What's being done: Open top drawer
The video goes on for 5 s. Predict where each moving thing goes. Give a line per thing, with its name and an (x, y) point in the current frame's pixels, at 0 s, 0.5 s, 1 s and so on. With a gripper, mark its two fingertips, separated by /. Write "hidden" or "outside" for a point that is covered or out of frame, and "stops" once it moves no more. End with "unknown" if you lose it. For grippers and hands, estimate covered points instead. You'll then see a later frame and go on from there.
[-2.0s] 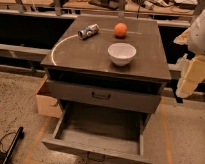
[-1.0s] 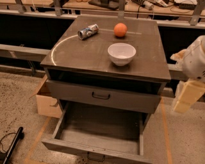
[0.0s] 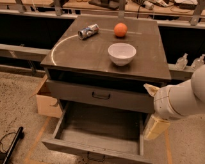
robot gripper: (144, 85)/(145, 139) (144, 88)/(144, 140) (141, 91)/(138, 140) (135, 91)/(134, 137) (131, 89)/(130, 133) (129, 86)/(130, 128) (130, 84)/(130, 124) (130, 83)/(131, 122) (130, 83)/(132, 121) (128, 88)/(129, 116) (128, 89)/(127, 110)

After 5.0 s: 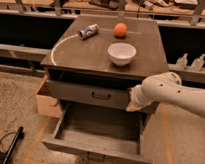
gray top drawer: (103, 93) (103, 94) (103, 94) (103, 94) (103, 94) (103, 94) (103, 94) (103, 94) (103, 94) (103, 95) (102, 97)
robot gripper: (128, 89)/(127, 110) (129, 88)/(129, 119) (130, 84)/(132, 124) (130, 88)/(131, 120) (131, 82)/(133, 124) (131, 82)/(133, 124) (131, 84)/(133, 124) (132, 84)/(133, 124) (132, 88)/(132, 119) (131, 93)/(131, 113) (130, 99)/(130, 108)

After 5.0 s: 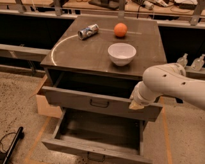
robot gripper: (130, 99)/(130, 108) (130, 99)/(131, 116) (131, 91)/(132, 118) (132, 89)/(132, 115) (132, 97)/(133, 109) (137, 98)/(137, 100) (142, 94)/(143, 96) (140, 95)/(140, 98) (135, 95)/(135, 98) (133, 93)/(134, 96) (132, 94)/(132, 96)

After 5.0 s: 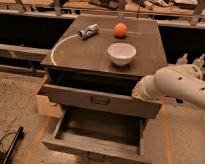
gray top drawer: (103, 96) (103, 96) (103, 96) (103, 96) (102, 97) (102, 97) (101, 100) (100, 103) (99, 105) (98, 109) (97, 112)
robot gripper: (132, 94)/(132, 96) (131, 93)/(131, 95) (129, 93)/(129, 95) (128, 93)/(128, 95) (127, 94)/(127, 96) (126, 95)/(126, 98) (126, 99)/(126, 102) (126, 103)/(126, 106) (125, 109)/(125, 111) (124, 115)/(124, 119) (123, 122)/(124, 126)

